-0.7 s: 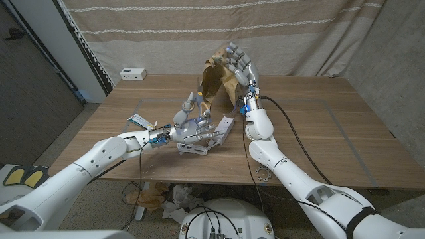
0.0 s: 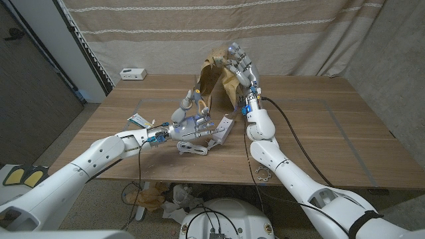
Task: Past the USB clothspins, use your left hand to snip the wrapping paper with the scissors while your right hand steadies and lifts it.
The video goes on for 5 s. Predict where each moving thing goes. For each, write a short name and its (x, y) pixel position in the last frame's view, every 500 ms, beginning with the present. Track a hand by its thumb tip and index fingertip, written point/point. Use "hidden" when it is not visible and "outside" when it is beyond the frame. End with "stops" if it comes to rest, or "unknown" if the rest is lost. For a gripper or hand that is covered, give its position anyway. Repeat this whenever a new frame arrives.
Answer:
scissors with grey and yellow handles: (199, 98) (197, 96) (195, 95) (194, 93) (193, 93) (190, 92) (186, 91) (182, 90) (180, 89) (177, 89) (173, 90)
brown wrapping paper: (219, 76) (219, 76) (219, 77) (217, 77) (212, 77) (208, 77) (204, 76) (201, 74) (199, 73) (197, 72) (193, 71)
left robot hand: (191, 92)/(205, 108) (190, 90)/(204, 107) (189, 89)/(203, 107) (189, 89)/(201, 106) (191, 91)/(200, 105) (192, 93)/(199, 104) (190, 92)/(197, 102) (187, 91)/(194, 101) (185, 91)/(191, 100) (183, 91)/(190, 101) (179, 92)/(186, 102)

